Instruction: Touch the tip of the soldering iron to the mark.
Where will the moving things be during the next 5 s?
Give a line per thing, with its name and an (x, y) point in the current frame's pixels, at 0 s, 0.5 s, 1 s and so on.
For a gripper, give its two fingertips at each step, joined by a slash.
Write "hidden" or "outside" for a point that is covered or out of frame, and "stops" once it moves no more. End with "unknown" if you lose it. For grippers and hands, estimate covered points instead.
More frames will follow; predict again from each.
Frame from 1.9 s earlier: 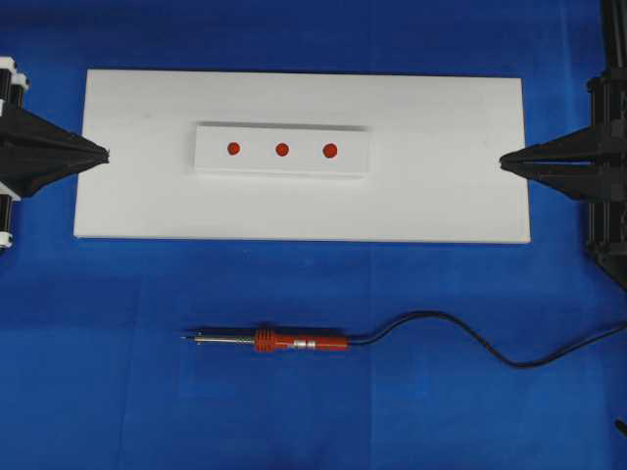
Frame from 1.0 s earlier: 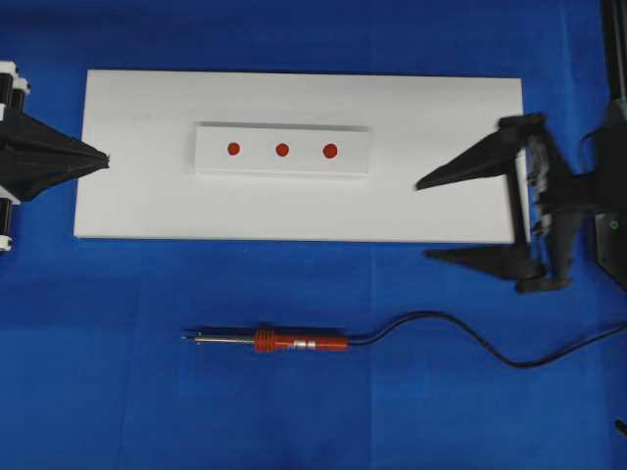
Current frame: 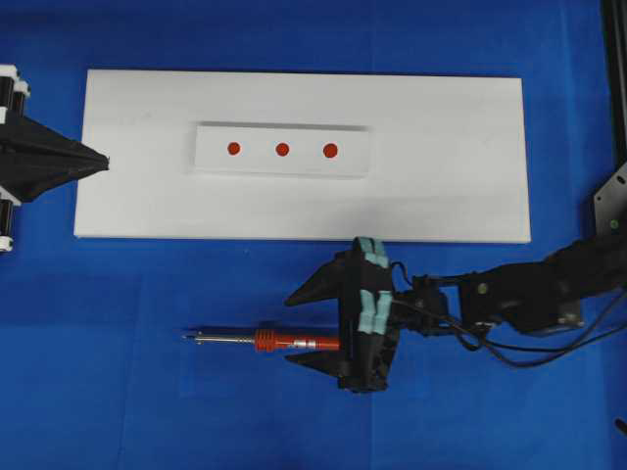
red-handled soldering iron: (272, 341) (272, 340) (272, 336) (278, 336) (296, 321) (302, 288) (308, 196) (315, 125) (341, 125) (348, 129) (347, 129)
robot's right gripper: (289, 362)/(295, 301) (287, 372)/(293, 316) (288, 344)/(289, 337) (289, 347)/(290, 339) (315, 330)/(314, 321) (322, 306)/(321, 296) (325, 206)/(325, 197) (331, 121)/(333, 112) (358, 136)/(359, 127) stops

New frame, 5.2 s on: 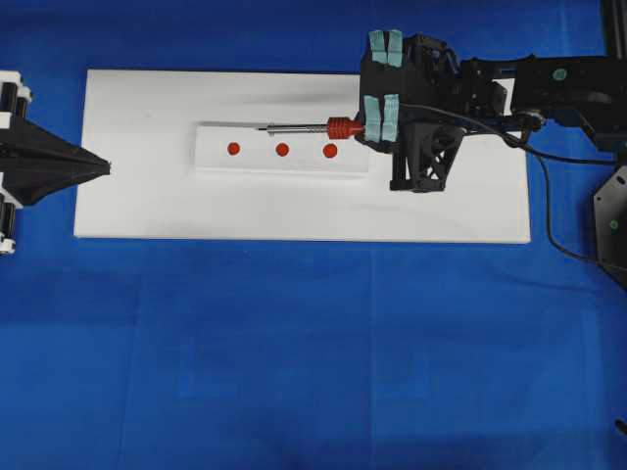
red-handled soldering iron: (346, 128) (346, 128) (329, 134) (319, 143) (316, 145) (316, 145) (317, 144) (321, 139) (325, 113) (342, 111) (369, 113)
robot's right gripper: (362, 137)/(363, 128) (361, 137)/(363, 128) (345, 143)/(346, 135) (332, 152)/(332, 144) (331, 152)/(332, 144) (331, 152)/(332, 145) (331, 153)/(332, 145) (335, 151)/(336, 143) (342, 116)/(343, 107) (356, 120)/(358, 111) (392, 124)/(393, 115)

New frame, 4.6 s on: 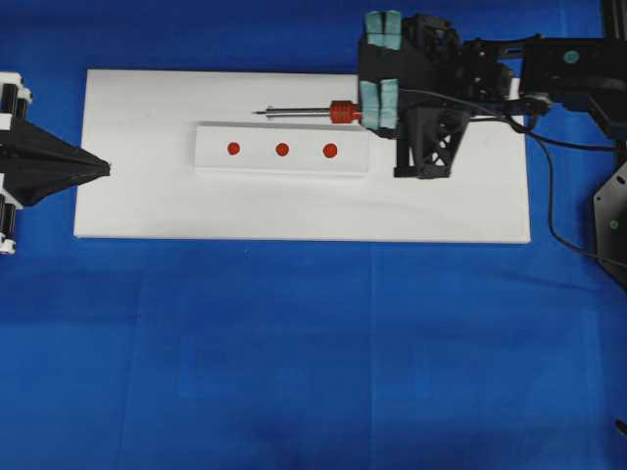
red-handled soldering iron: (350, 112) (375, 114) (381, 115) (381, 117) (376, 130) (366, 148) (364, 150) (364, 150) (365, 150) (368, 138) (374, 114)
robot's right gripper: (365, 121)/(367, 113) (396, 124)/(397, 115) (398, 125)/(399, 116) (398, 125)/(399, 116) (390, 141)/(391, 133) (382, 157)/(383, 149) (380, 159)/(381, 151) (380, 159)/(381, 151) (380, 159)/(381, 151) (384, 152)/(385, 144) (390, 118)/(391, 108)

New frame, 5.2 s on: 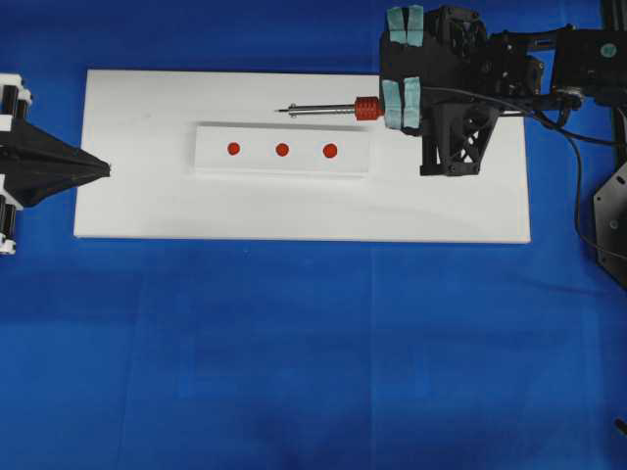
red-handled soldering iron: (375, 109) (416, 109) (433, 114) (429, 122) (422, 138) (414, 152) (414, 150) (414, 150) (414, 150) (417, 142) (422, 151)
robot's right gripper: (391, 118)/(393, 109) (434, 120)/(435, 110) (451, 124)/(452, 115) (450, 124)/(451, 115) (438, 147)/(439, 138) (432, 161)/(432, 153) (432, 160)/(433, 152) (432, 160)/(433, 152) (432, 160)/(433, 153) (434, 161)/(435, 153) (444, 128)/(445, 120)

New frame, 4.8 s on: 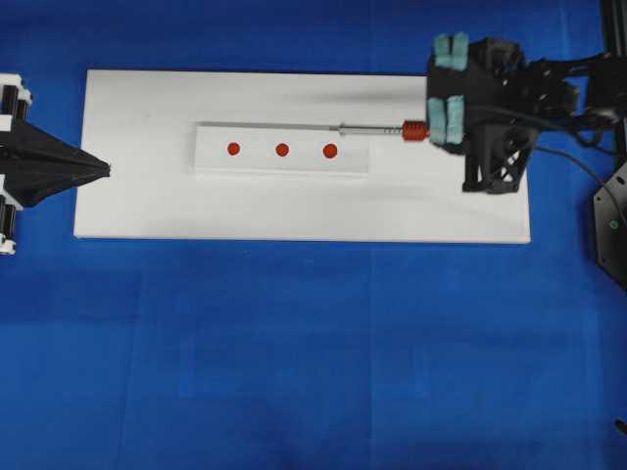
red-handled soldering iron: (421, 130) (424, 181) (427, 233) (418, 280) (366, 303) (304, 304) (289, 317) (281, 330) stops
robot's right gripper: (436, 142)/(437, 134) (446, 126)/(448, 116) (448, 198)/(449, 189) (440, 299)/(441, 289) (388, 309)/(389, 299) (313, 309)/(314, 299) (304, 331)/(304, 323) (296, 335)/(296, 327) (294, 337)/(294, 329) (296, 359)/(300, 297) (303, 351)/(308, 278)

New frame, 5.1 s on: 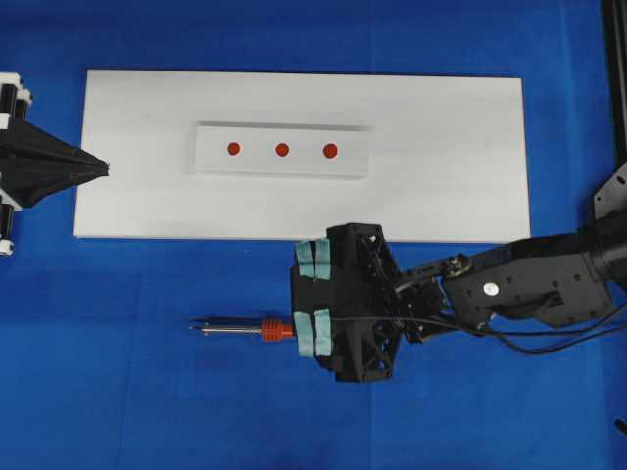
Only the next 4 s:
robot's right gripper: (303, 344)/(308, 272) (311, 207)/(329, 140) (369, 181)/(388, 112) (490, 173)/(506, 100) (519, 187)/(531, 122) stops

